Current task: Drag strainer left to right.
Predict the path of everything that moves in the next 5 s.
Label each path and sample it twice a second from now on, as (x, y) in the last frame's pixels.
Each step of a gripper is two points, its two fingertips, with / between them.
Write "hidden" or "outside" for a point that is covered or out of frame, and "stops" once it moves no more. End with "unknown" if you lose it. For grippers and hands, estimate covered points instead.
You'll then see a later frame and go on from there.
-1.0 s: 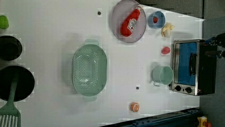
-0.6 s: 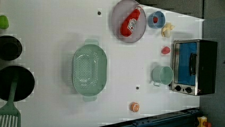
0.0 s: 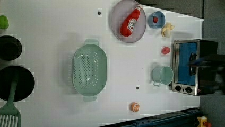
green oval strainer: (90, 70) (90, 70) (90, 70) (90, 70) (94, 70) (99, 69) (104, 69) (117, 67) (130, 65) (140, 65) (149, 65)
black robot gripper: (188, 64)/(199, 86) (115, 75)/(126, 95) (97, 66)/(103, 86) (93, 62)/(95, 80) (96, 62)/(98, 79) (101, 61)/(102, 78) (106, 61)/(107, 77) (118, 60)/(119, 75) (130, 58)/(131, 73) (141, 57)/(143, 72) (150, 57)/(152, 71)

